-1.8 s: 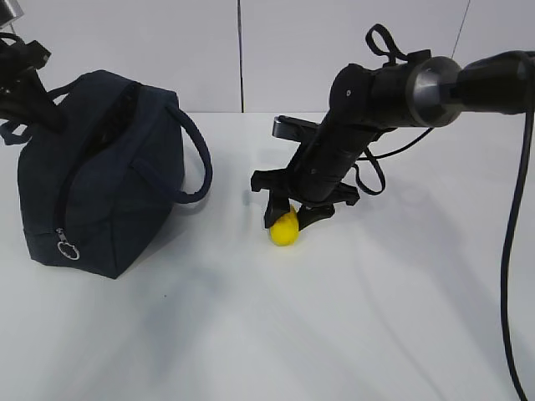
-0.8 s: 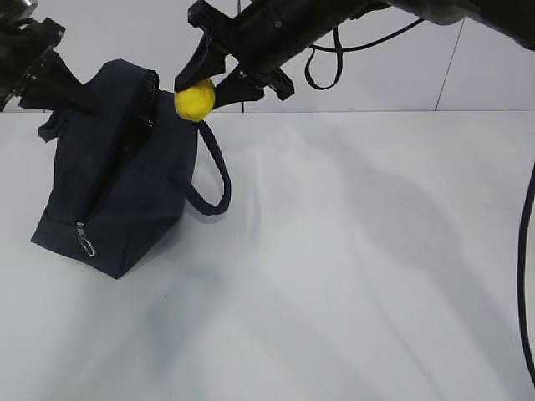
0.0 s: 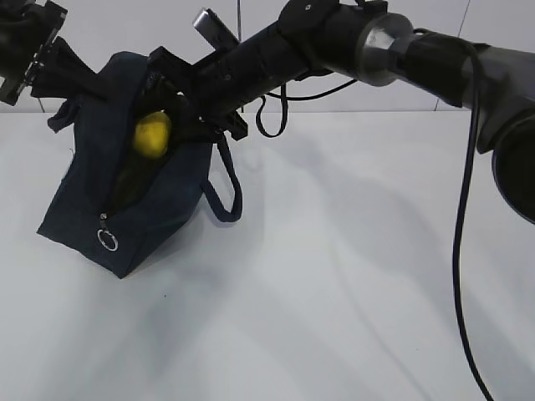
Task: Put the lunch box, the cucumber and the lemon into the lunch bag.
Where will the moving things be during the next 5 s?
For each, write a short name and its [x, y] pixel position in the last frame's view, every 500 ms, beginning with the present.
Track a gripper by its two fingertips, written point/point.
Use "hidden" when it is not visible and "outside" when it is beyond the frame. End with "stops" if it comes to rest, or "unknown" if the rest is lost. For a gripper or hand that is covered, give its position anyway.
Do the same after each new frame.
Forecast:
yellow lemon: [152, 134] [138, 153] [131, 158] [132, 157] [133, 159] [132, 159] [161, 151] [212, 140] [247, 150] [268, 159] [279, 157]
navy lunch bag: [127, 167] [124, 168] [121, 170] [119, 170] [119, 171] [120, 171] [154, 162] [211, 149] [245, 156] [266, 174] [278, 175]
robot's left gripper: [111, 96]/[111, 96] [105, 99]/[105, 99] [106, 108]/[106, 108] [106, 109]/[107, 109] [107, 109]/[107, 109] [107, 109]/[107, 109] [125, 113]/[125, 113] [171, 102]/[171, 102] [206, 111]/[206, 111] [235, 141]/[236, 140] [224, 140]/[237, 121]
robot's right gripper: [150, 109]/[180, 132] [165, 110]/[194, 134] [193, 105]/[224, 115] [179, 129]/[212, 135] [178, 143]/[210, 149] [199, 149]/[204, 149] [224, 140]/[225, 140] [263, 96]/[264, 96] [311, 113]/[312, 113] [322, 126]/[323, 126] [308, 115]/[340, 109]

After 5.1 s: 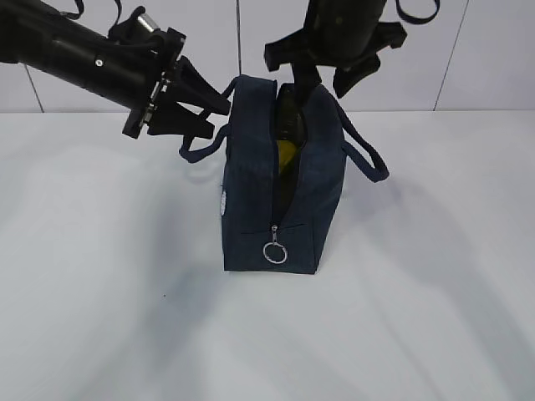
robot's left gripper: [215, 133]/[228, 113] [184, 81]/[197, 64] [70, 53]/[90, 46] outside/[12, 15] outside outside outside outside outside outside outside
robot's right gripper: [310, 98]/[345, 91] outside outside [463, 72]/[511, 62] [431, 158]/[468, 145] [422, 165]/[455, 156] [376, 205]/[405, 192] [332, 254]/[356, 241] [309, 283]/[331, 270] [294, 265]/[315, 252] [283, 263]/[303, 251]

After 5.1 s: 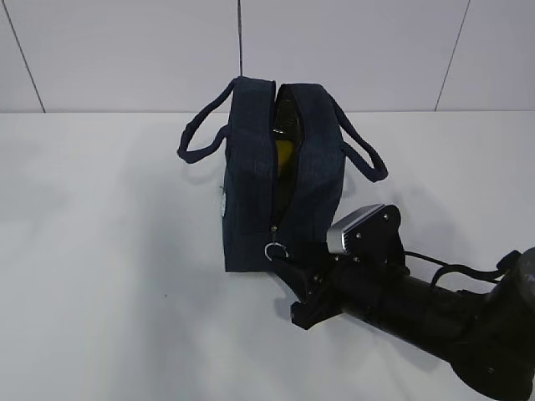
robot's right gripper: [280, 262]/[300, 249] [267, 248]/[287, 235] [266, 261]/[285, 247] [265, 265]/[284, 251] [261, 261]/[279, 247] [255, 258]/[274, 243] [260, 253]/[278, 240] [262, 251]/[278, 240] [268, 248]/[276, 242] [272, 251]/[273, 251] [273, 253]/[274, 252]

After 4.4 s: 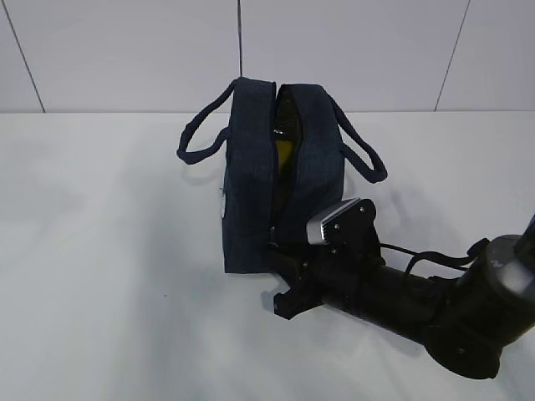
robot's left gripper: outside outside [24, 190]/[42, 200] [82, 200]/[99, 211] [151, 208]/[166, 221] [183, 229]/[203, 248] [211, 241]/[229, 262] [232, 230]/[251, 251] [242, 242]/[246, 246] [240, 263]/[240, 263] [240, 261]/[240, 261]
robot's right gripper: [272, 251]/[273, 250] [273, 253]/[274, 253] [277, 247]/[278, 247] [282, 240]/[283, 240] [288, 239]/[289, 238] [289, 234]/[290, 234] [291, 229]/[292, 228] [291, 229]/[292, 228] [292, 227]/[293, 227] [294, 223]/[295, 222] [293, 212]/[294, 212]

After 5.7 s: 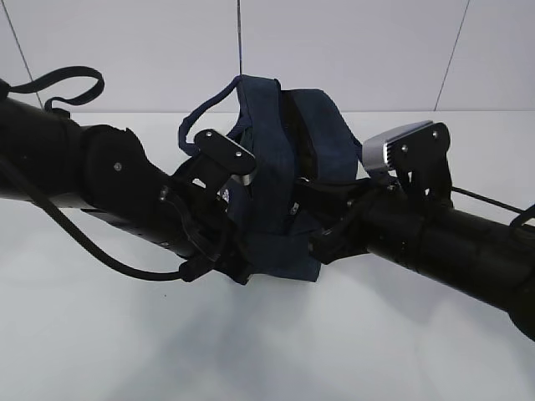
robot's left gripper: [243, 257]/[243, 257] [244, 256]/[244, 256] [244, 254]/[244, 254] [245, 252]/[245, 252] [245, 251]/[245, 251] [245, 250]/[245, 250] [245, 251]/[245, 251] [245, 254]/[245, 254] [241, 222]/[259, 234] [240, 186]/[267, 198] [259, 171]/[285, 182]
robot's right gripper: [302, 190]/[304, 190] [304, 167]/[305, 166] [297, 128]/[298, 128] [299, 110]/[300, 109] [305, 86]/[306, 86] [315, 85]/[316, 85] [313, 87]/[315, 87] [313, 97]/[315, 97] stops

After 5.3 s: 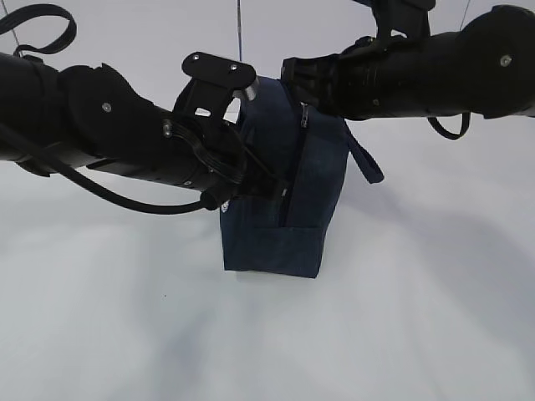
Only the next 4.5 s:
navy lunch bag: [283, 177] [282, 178] [278, 180] [275, 186] [274, 187] [274, 190] [279, 193] [278, 193] [274, 194] [269, 195]
robot's left gripper: [271, 180]/[274, 181] [272, 184]/[273, 184] [263, 192]/[263, 192] [255, 198]/[255, 198] [254, 200]/[254, 201] [253, 207]/[254, 207] [233, 190]/[256, 196] [220, 115]/[244, 110] [252, 123]/[274, 119] [264, 141]/[264, 141]
robot's right gripper: [313, 94]/[314, 94] [312, 88]/[313, 89] [311, 71]/[312, 71] [309, 60]/[310, 61] [303, 71]/[304, 71] [307, 78]/[308, 78] [308, 82]/[309, 82] stops

